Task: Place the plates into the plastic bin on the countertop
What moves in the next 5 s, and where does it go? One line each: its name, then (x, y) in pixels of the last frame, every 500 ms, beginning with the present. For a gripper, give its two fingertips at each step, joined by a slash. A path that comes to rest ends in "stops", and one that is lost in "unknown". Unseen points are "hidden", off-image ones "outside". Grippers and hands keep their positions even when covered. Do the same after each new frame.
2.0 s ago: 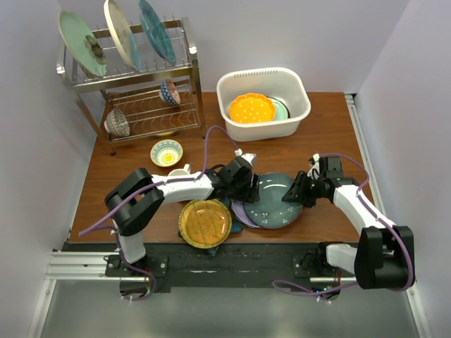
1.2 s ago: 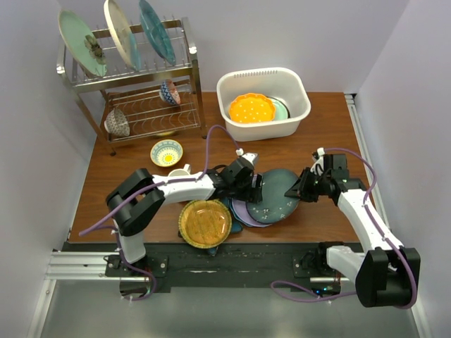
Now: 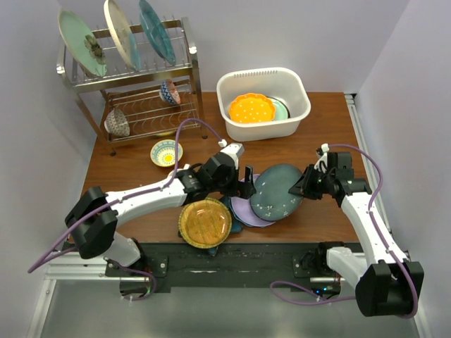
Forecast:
dark teal floral plate: (277, 192) (275, 191) (273, 187) (271, 182) (268, 173) (266, 157) (263, 121) (260, 98) (258, 92) (255, 97) (253, 104)
robot's left gripper: (233, 185)/(254, 190) (226, 180)/(248, 184) (225, 179)/(246, 183) (219, 173)/(241, 176) (214, 169)/(236, 171) (212, 170)/(235, 173) (210, 170)/(232, 171) (210, 170)/(232, 172) (211, 173)/(233, 175) (211, 175)/(233, 177) (210, 176)/(232, 179)
robot's right gripper: (290, 191)/(292, 192) (288, 190)/(290, 191) (286, 186)/(287, 186) (284, 182)/(285, 183) (282, 172)/(283, 172) (279, 158)/(280, 159) (277, 122)/(278, 123) (273, 99)/(274, 100) (270, 94)/(271, 95) (265, 101)/(266, 102) (263, 106)/(264, 108)

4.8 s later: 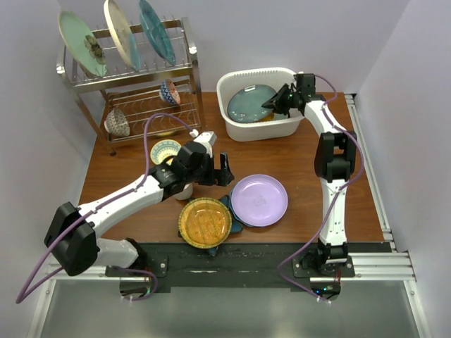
dark teal floral plate: (253, 104) (253, 105) (256, 107) (259, 108) stops
robot's left gripper: (211, 175)/(233, 177) (210, 176)/(232, 179) (208, 179)/(230, 181) (207, 178)/(229, 180) (207, 178)/(229, 180) (207, 178)/(229, 180) (206, 179)/(227, 181) (206, 181)/(227, 183) (210, 184)/(231, 187) (216, 187)/(235, 189) (221, 188)/(240, 190)
robot's right gripper: (263, 106)/(264, 107) (263, 107)/(264, 108) (262, 109)/(269, 115) (264, 111)/(274, 118) (269, 113)/(282, 119) (272, 109)/(286, 115) (279, 91)/(294, 96) (278, 101)/(293, 107) (275, 127)/(290, 133) (275, 154)/(289, 159) (277, 185)/(290, 190)

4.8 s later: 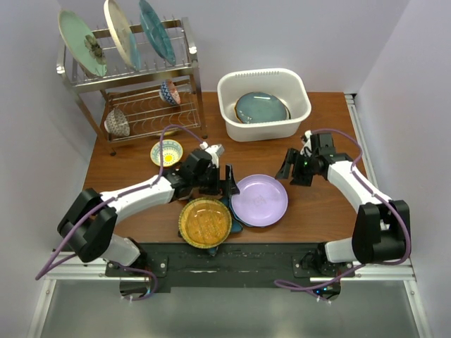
lavender plate: (259, 201) (259, 201) (259, 201) (259, 200) (259, 198) (260, 194) (260, 188) (258, 175) (257, 161) (255, 145) (252, 126)
robot's left gripper: (219, 189)/(238, 191) (226, 191)/(244, 193) (233, 194)/(251, 198) (232, 194)/(251, 198) (232, 192)/(250, 196) (230, 190)/(248, 194) (225, 185)/(245, 188) (216, 181)/(237, 183) (205, 179)/(228, 181) stops
robot's right gripper: (276, 177)/(290, 182) (277, 188)/(290, 193) (277, 195)/(287, 199) (280, 198)/(283, 199) (282, 200)/(282, 200) (283, 194)/(283, 194) (283, 191)/(283, 191) (282, 176)/(283, 176) (281, 165)/(281, 165) (279, 148)/(279, 148) (275, 129)/(275, 129)

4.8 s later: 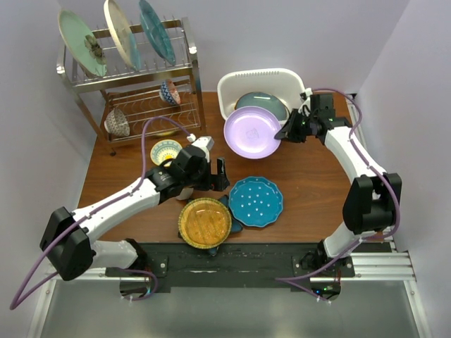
lavender plate: (253, 132) (250, 113) (249, 101) (251, 95) (253, 95) (252, 99) (255, 103) (264, 108) stops
robot's left gripper: (206, 181)/(228, 183) (207, 181)/(230, 183) (207, 184)/(229, 186) (206, 185)/(228, 188) (206, 185)/(228, 187) (206, 184)/(227, 187) (206, 184)/(228, 187) (206, 184)/(228, 187) (205, 185)/(227, 188) (209, 186)/(230, 189) (214, 190)/(235, 192)
robot's right gripper: (277, 137)/(277, 137) (272, 116)/(273, 116) (271, 109)/(272, 109) (274, 100)/(274, 100) (274, 100)/(274, 100) (272, 107)/(273, 107) (270, 104)/(277, 110) (272, 92)/(284, 101) (275, 78)/(288, 87) (277, 104)/(290, 113) (278, 146)/(292, 153)

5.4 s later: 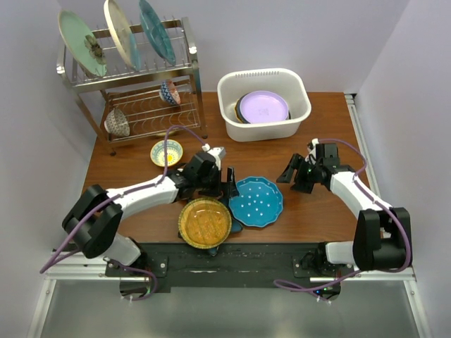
blue polka-dot scalloped plate: (256, 201) (256, 201) (256, 201) (254, 200) (255, 197) (259, 194) (262, 195) (264, 194) (265, 185) (265, 175) (265, 165)
robot's left gripper: (218, 191)/(238, 193) (222, 191)/(242, 193) (229, 191)/(246, 193) (230, 192)/(247, 194) (230, 193)/(247, 195) (229, 187)/(246, 189) (226, 182)/(244, 184) (224, 177)/(243, 180) (220, 176)/(239, 178) (217, 173)/(237, 176) (215, 173)/(236, 176)
robot's right gripper: (278, 181)/(290, 187) (278, 197)/(288, 202) (273, 203)/(282, 209) (273, 205)/(277, 208) (274, 207)/(275, 207) (278, 207)/(279, 207) (282, 208)/(283, 209) (284, 207)/(285, 208) (285, 196)/(286, 196) (285, 188)/(286, 188) (285, 178)/(286, 179)

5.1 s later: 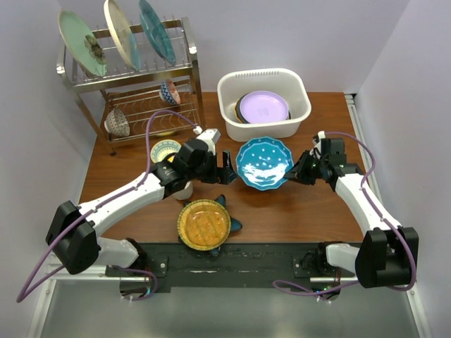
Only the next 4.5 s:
blue polka-dot scalloped plate: (265, 163) (264, 152) (263, 132) (261, 115) (259, 104) (257, 96) (258, 96) (257, 97) (256, 100) (256, 101)
robot's right gripper: (285, 176)/(286, 177) (285, 165)/(285, 166) (283, 145)/(284, 146) (280, 129)/(281, 130) (276, 121)/(277, 121) (274, 111)/(274, 112) (272, 112)/(273, 112) (275, 108)/(276, 108) (275, 109)/(276, 110) (276, 103)/(280, 107)

